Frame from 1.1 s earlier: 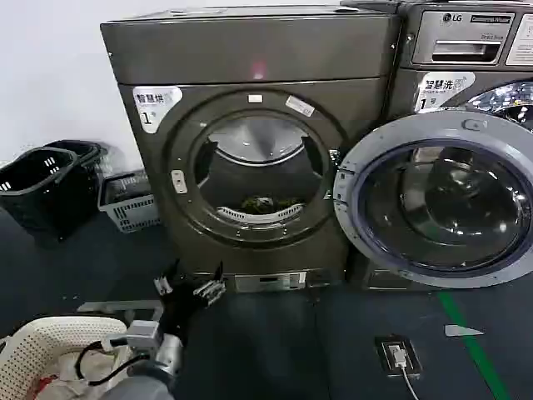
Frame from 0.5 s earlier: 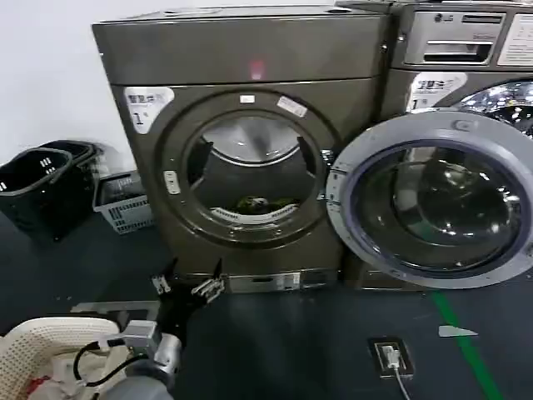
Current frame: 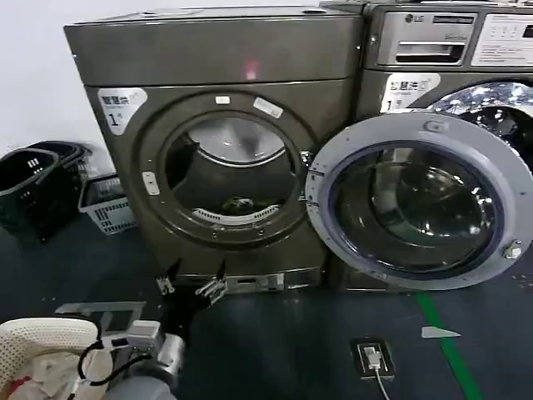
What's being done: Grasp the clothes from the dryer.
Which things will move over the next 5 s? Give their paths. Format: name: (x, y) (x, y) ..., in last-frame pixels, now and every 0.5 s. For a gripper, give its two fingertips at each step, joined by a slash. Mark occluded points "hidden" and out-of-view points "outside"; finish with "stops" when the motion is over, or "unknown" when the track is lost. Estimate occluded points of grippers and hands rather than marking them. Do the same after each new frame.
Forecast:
yellow-green garment: (247, 207) (235, 208) (231, 212) (231, 222) (231, 232) (231, 241) stops
robot's left gripper: (183, 257)/(218, 257) (183, 258)/(218, 259) (182, 257)/(217, 258) (180, 256)/(216, 257) (182, 257)/(217, 257) (181, 257)/(216, 257) (180, 244)/(214, 244) (185, 208)/(214, 208) (215, 194)/(236, 206) (233, 209)/(241, 230) (216, 222)/(217, 244)

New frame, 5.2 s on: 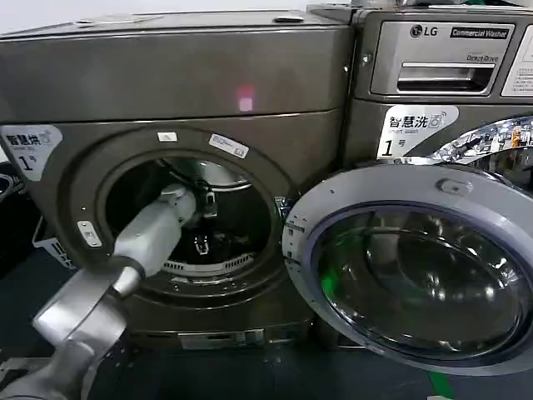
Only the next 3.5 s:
yellow-green garment: (231, 245) (230, 246) (229, 249) (229, 249) (231, 242) (242, 226) (231, 200) (222, 193)
robot's left gripper: (215, 230)/(215, 251) (216, 244)/(214, 265) (210, 260)/(210, 260) (207, 260)/(207, 260) (222, 245)/(222, 245) (232, 216)/(232, 216) (219, 189)/(219, 189) (202, 187)/(202, 187)

